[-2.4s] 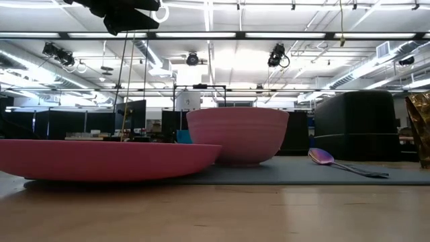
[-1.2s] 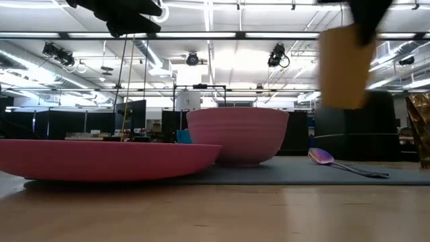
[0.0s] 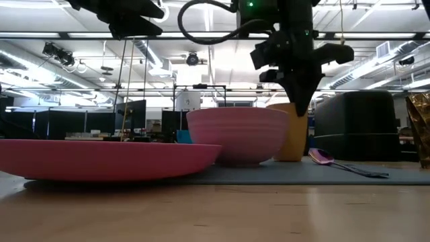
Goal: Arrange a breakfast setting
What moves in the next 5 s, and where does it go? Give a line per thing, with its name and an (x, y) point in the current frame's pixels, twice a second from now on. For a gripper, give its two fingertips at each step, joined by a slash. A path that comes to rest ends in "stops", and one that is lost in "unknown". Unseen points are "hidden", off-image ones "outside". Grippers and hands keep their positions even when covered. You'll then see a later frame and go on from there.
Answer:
red and yellow apple: hidden hidden hidden hidden hidden hidden hidden hidden hidden (150, 76) (150, 67)
robot's left gripper: (162, 32)/(164, 16) (163, 31)/(164, 16) (163, 31)/(164, 15) (162, 29)/(162, 12) (162, 29)/(162, 12) (162, 30)/(162, 13) (162, 30)/(162, 13) (162, 30)/(162, 12) (156, 3)/outside outside outside
robot's right gripper: (301, 117)/(300, 117) (304, 112)/(297, 113) (260, 81)/(260, 81) (222, 99)/(244, 102) (232, 135)/(256, 135) (230, 144)/(252, 144) (228, 145)/(250, 147) (230, 148)/(251, 148) (206, 87)/(224, 91) (132, 65)/(157, 76) (114, 59)/(142, 69)

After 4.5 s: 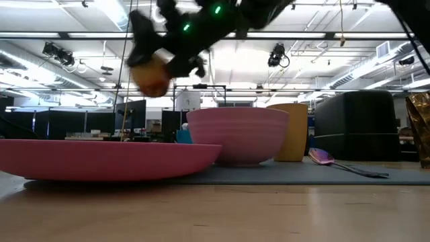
red and yellow apple: (150, 76) (150, 67) (150, 58) (150, 49) (150, 53) (153, 75) (160, 96) (167, 117) (173, 134) stops
robot's left gripper: outside outside (146, 14)/outside (156, 19)/(154, 14) (155, 18)/(155, 17) (162, 45)/(162, 44) (177, 90)/(178, 90) (180, 111)/(181, 111) (180, 109)/(183, 108) (180, 69)/(183, 62) (179, 42)/(175, 28)
robot's right gripper: (132, 65)/(157, 76) (114, 59)/(142, 69) (124, 23)/(151, 38) (127, 27)/(155, 42) (127, 26)/(156, 41) (178, 0)/(199, 22) outside outside outside/(237, 4) (271, 35)/(292, 44) (327, 85)/(348, 79)

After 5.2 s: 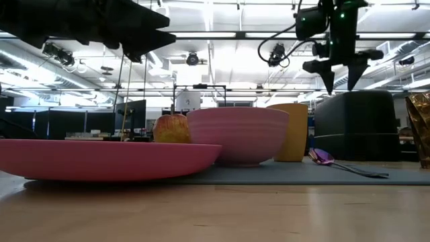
bagel half: hidden hidden (338, 104) (303, 64) (245, 21) (175, 13) (121, 58) (112, 84) (133, 43) (131, 57) (123, 85)
robot's left gripper: (176, 39)/(169, 23) (171, 36)/(161, 19) (165, 29)/(151, 10) (166, 22)/(153, 2) (152, 8)/outside outside outside outside outside outside outside
robot's right gripper: (330, 94)/(349, 91) (335, 103)/(348, 101) (338, 99)/(344, 98) (325, 53)/(328, 53) (255, 9)/(257, 12) outside (147, 32)/(149, 30) (126, 65)/(127, 58) (134, 38)/(137, 34) (173, 34)/(178, 40) (179, 77)/(184, 84)

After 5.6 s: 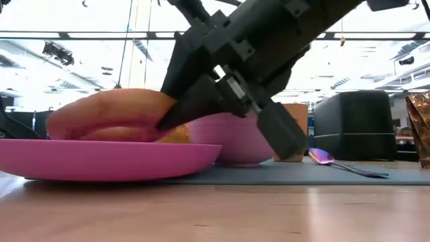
bagel half: (113, 119) (114, 131) (111, 141) (109, 153) stops
robot's left gripper: outside outside outside outside outside (166, 18)/outside (167, 49)/(166, 36) (164, 57)/(164, 45) (146, 51)/(147, 42) (135, 36)/(133, 31) (124, 38)/(123, 36)
robot's right gripper: (160, 117)/(163, 124) (159, 124)/(167, 138) (156, 111)/(171, 136) (167, 90)/(186, 115) (205, 15)/(218, 34) (261, 28)/(261, 28) (315, 2)/(315, 3) (329, 7)/(327, 10) outside/(328, 2) outside/(348, 0) (352, 9)/(349, 12)

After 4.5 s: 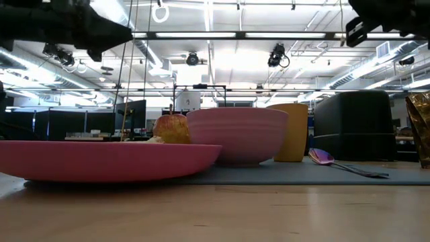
robot's left gripper: (135, 36)/(133, 31) (124, 38)/(123, 36) (120, 33)/(119, 31) (120, 45)/(119, 43) (114, 31)/(113, 29) (111, 48)/(110, 46) (113, 58)/(112, 56) stops
robot's right gripper: outside/(348, 0) (352, 9)/(349, 12) (340, 39)/(337, 41) (358, 12)/(355, 14) (362, 2)/(359, 5) (345, 42)/(342, 44) (340, 55)/(338, 57) (332, 70)/(331, 71) (334, 66)/(332, 68) (336, 62)/(334, 64) (336, 62)/(334, 64)

